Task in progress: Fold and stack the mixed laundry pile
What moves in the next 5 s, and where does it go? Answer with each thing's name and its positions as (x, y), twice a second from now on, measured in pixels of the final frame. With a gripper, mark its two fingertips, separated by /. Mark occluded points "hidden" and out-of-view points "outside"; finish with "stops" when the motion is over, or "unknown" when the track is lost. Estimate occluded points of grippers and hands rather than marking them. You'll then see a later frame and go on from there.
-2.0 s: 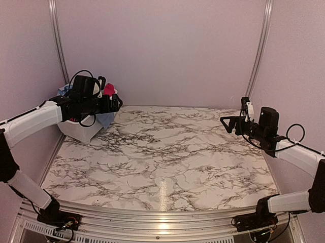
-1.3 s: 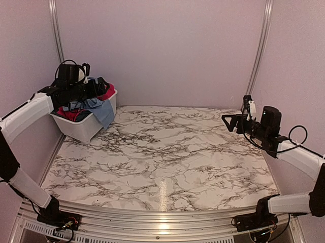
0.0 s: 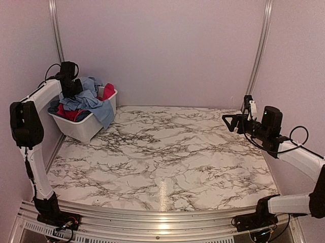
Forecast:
light blue shirt: (90, 101) (116, 99) (165, 108) (169, 124) (152, 128) (171, 153) (176, 159) (176, 159) (176, 159) (177, 159) (180, 155)
red garment: (74, 111) (75, 104) (79, 103) stops
robot's left gripper: (75, 91)/(77, 90) (114, 58)/(115, 58) (142, 31)/(142, 31) (145, 89)/(146, 89) (188, 84)/(194, 86) (147, 122)/(163, 130) (124, 143)/(140, 149) (120, 150)/(136, 156) (120, 172)/(136, 181) (123, 186)/(129, 188) (137, 153)/(137, 153)
robot's right gripper: (223, 117)/(236, 116) (223, 117)/(235, 116) (223, 115)/(236, 115) (224, 115)/(237, 114) (232, 114)/(244, 115) (228, 118)/(240, 118) (194, 143)/(205, 136) (187, 152)/(197, 142) (177, 170)/(185, 157) (186, 155)/(188, 153) (213, 126)/(226, 121)

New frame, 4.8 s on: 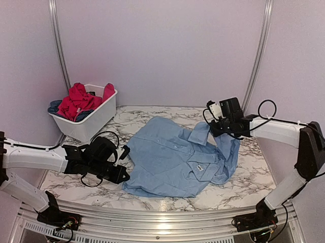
light blue shirt: (178, 158) (182, 154) (180, 158) (178, 162) (178, 162) (178, 162) (178, 161) (179, 158) (184, 153) (187, 138) (191, 116)
robot's left gripper: (129, 178)/(129, 178) (157, 113)/(157, 113) (142, 141)/(142, 141) (108, 158)/(119, 168) (102, 148)/(115, 150) (107, 148)/(120, 149) (111, 149)/(124, 151) (116, 154)/(130, 159) (130, 149)/(136, 150) (128, 107)/(128, 107) (116, 76)/(116, 76)
robot's right gripper: (212, 126)/(214, 125) (190, 124)/(202, 113) (187, 141)/(194, 129) (179, 158)/(184, 147) (160, 174)/(162, 165) (160, 182)/(161, 173) (168, 179)/(168, 179) (179, 156)/(179, 156) (193, 140)/(193, 140) (223, 104)/(223, 104) (261, 57)/(261, 57)

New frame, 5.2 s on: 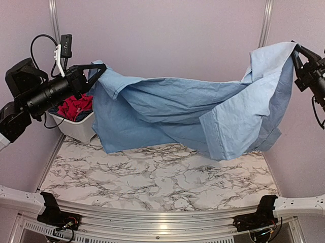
light blue shirt: (194, 109) (199, 117) (196, 98) (173, 120) (182, 132) (183, 132) (182, 134) (182, 134) (180, 135) (177, 136) (177, 141)
robot's left gripper: (105, 66)/(105, 66) (99, 68)/(99, 68) (73, 37)/(73, 37) (115, 46)/(115, 46) (132, 83)/(134, 83) (120, 92)/(138, 92) (124, 133)/(140, 139) (122, 141)/(136, 147) (122, 142)/(136, 147) (118, 145)/(131, 150) (117, 134)/(131, 138)
robot's right gripper: (288, 43)/(288, 43) (304, 32)/(304, 32) outside (258, 38)/(258, 38) (233, 74)/(234, 74) (217, 86)/(234, 84) (200, 119)/(212, 115) (194, 171)/(203, 163) (191, 182)/(198, 175) (185, 159)/(185, 159) (207, 104)/(207, 104)

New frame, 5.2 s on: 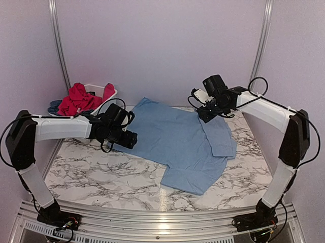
light blue shirt: (177, 143) (177, 143) (177, 143) (178, 135) (176, 131) (175, 131) (175, 131) (175, 130) (176, 131) (177, 134) (178, 137)
robot's left gripper: (121, 137)/(136, 142) (156, 169)/(161, 184) (171, 182)/(171, 193) (183, 164)/(183, 164) (188, 100)/(188, 100) (182, 109)/(182, 109) (183, 109)/(183, 109) (183, 109)/(183, 109) (164, 110)/(174, 116) (125, 116)/(139, 123) (114, 120)/(128, 127)
robot's right gripper: (199, 117)/(207, 111) (198, 127)/(206, 122) (203, 129)/(211, 124) (208, 127)/(216, 123) (210, 130)/(216, 127) (197, 150)/(205, 148) (191, 151)/(200, 150) (192, 149)/(192, 149) (201, 131)/(201, 131) (222, 125)/(222, 125) (235, 132)/(235, 132)

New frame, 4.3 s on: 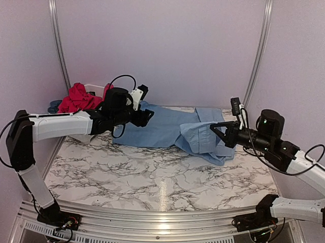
light blue shirt: (176, 132) (177, 136) (179, 139) (179, 139) (179, 140) (180, 141) (180, 143) (178, 144) (178, 144) (181, 144) (183, 140)
robot's left gripper: (140, 107)/(153, 114) (116, 117)/(131, 124) (118, 139)/(129, 145) (110, 153)/(118, 160) (114, 160)/(119, 168) (120, 158)/(120, 158) (110, 155)/(111, 156) (120, 169)/(124, 181) (127, 171)/(127, 172) (123, 162)/(123, 162) (123, 156)/(123, 156)
robot's right gripper: (210, 127)/(210, 127) (236, 126)/(236, 126) (231, 148)/(231, 148) (222, 145)/(222, 145) (227, 136)/(227, 136) (238, 130)/(238, 130) (256, 119)/(256, 119) (234, 129)/(234, 129) (237, 127)/(237, 127) (245, 128)/(245, 128) (231, 99)/(231, 99)

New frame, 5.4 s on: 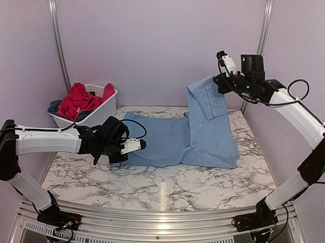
light blue shirt: (183, 136) (177, 139) (175, 141) (175, 141) (175, 141) (175, 141) (175, 142) (174, 143) (174, 145) stops
robot's left gripper: (126, 151)/(126, 151) (127, 145)/(127, 145) (116, 126)/(126, 139) (101, 150)/(115, 156) (103, 155)/(116, 158) (108, 158)/(116, 159) (110, 158)/(110, 158) (104, 157)/(104, 157) (107, 142)/(117, 143) (113, 158)/(121, 159) (110, 135)/(126, 137)
robot's right gripper: (214, 80)/(214, 80) (195, 99)/(200, 97) (209, 111)/(221, 109) (221, 151)/(231, 153) (229, 163)/(238, 166) (226, 162)/(232, 165) (232, 162)/(232, 162) (236, 163)/(236, 163) (234, 149)/(242, 153) (221, 156)/(227, 159) (217, 119)/(223, 122)

